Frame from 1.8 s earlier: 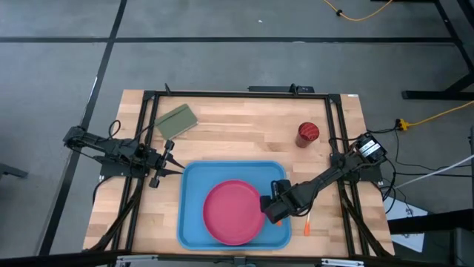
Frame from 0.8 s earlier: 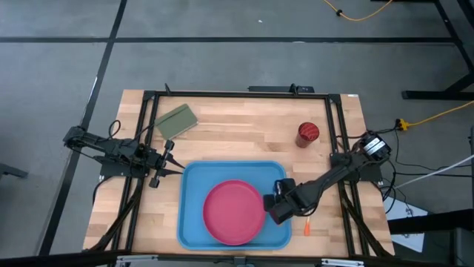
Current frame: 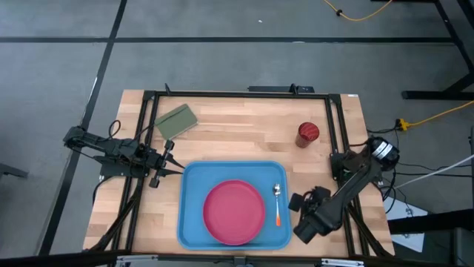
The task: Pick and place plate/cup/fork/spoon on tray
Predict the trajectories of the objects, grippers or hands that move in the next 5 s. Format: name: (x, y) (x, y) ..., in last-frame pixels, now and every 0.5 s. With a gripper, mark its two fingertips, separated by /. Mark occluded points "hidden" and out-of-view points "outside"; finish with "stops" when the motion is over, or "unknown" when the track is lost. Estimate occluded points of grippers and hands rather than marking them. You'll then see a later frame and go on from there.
fork with orange handle: hidden (309, 211) (309, 211) (309, 211) (305, 207) (289, 198) (270, 198) (270, 202) (270, 204) stops
robot's right gripper: (310, 207)/(314, 209) (310, 210)/(313, 212) (308, 209)/(311, 211) (308, 210)/(309, 210) (311, 208)/(311, 208) (284, 194)/(285, 194) (268, 199)/(269, 199) (269, 204)/(270, 204) (268, 204)/(270, 204) (271, 207)/(273, 207) (271, 213)/(273, 213)

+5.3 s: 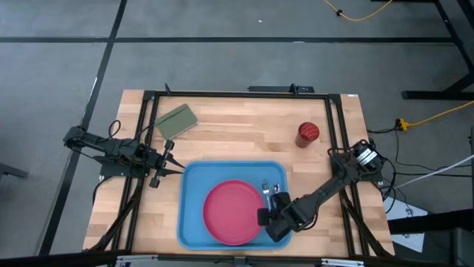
robot's right gripper: (272, 217)/(274, 217) (271, 221)/(273, 221) (272, 219)/(274, 219) (289, 194)/(291, 194) (297, 176)/(299, 176) (313, 142)/(314, 142) (317, 134)/(319, 133) (306, 121)/(308, 120) (302, 125)/(304, 123) (306, 131)/(309, 129) (301, 138)/(305, 135)

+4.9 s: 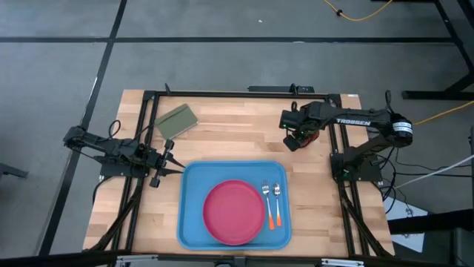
red translucent cup: (307, 135) (307, 135) (310, 135) (277, 144) (234, 156) (215, 175) stops
robot's right gripper: (301, 137)/(305, 134) (300, 138)/(304, 134) (304, 141)/(308, 138) (296, 135)/(296, 135) (237, 154)/(237, 154) (219, 189)/(219, 189) (214, 182)/(214, 182) (221, 176)/(221, 175) (221, 182)/(220, 179) (216, 184)/(214, 180) (209, 184)/(208, 180)

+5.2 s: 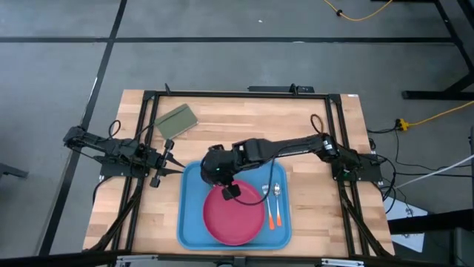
robot's left gripper: (185, 168)/(184, 172) (185, 168)/(184, 172) (185, 168)/(184, 172) (185, 168)/(184, 172) (185, 168)/(184, 172) (185, 169)/(184, 173) (184, 172)/(182, 176) (188, 159)/(187, 164) (189, 160)/(188, 164) (189, 155)/(188, 159) (189, 156)/(188, 160)
robot's right gripper: (213, 181)/(211, 177) (251, 178)/(251, 174) (266, 190)/(265, 186) (293, 201)/(290, 197) (306, 181)/(304, 177) (306, 173)/(304, 168) (302, 173)/(301, 169) (299, 168)/(298, 164) (296, 169)/(295, 165) (297, 165)/(296, 161) (297, 165)/(296, 161)

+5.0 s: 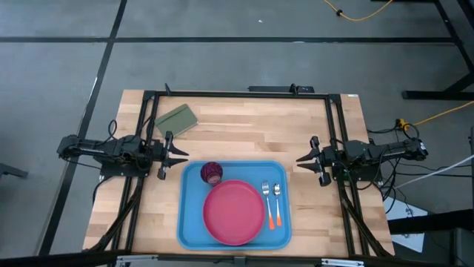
robot's right gripper: (297, 165)/(296, 161) (297, 156)/(297, 153) (297, 155)/(296, 152) stops

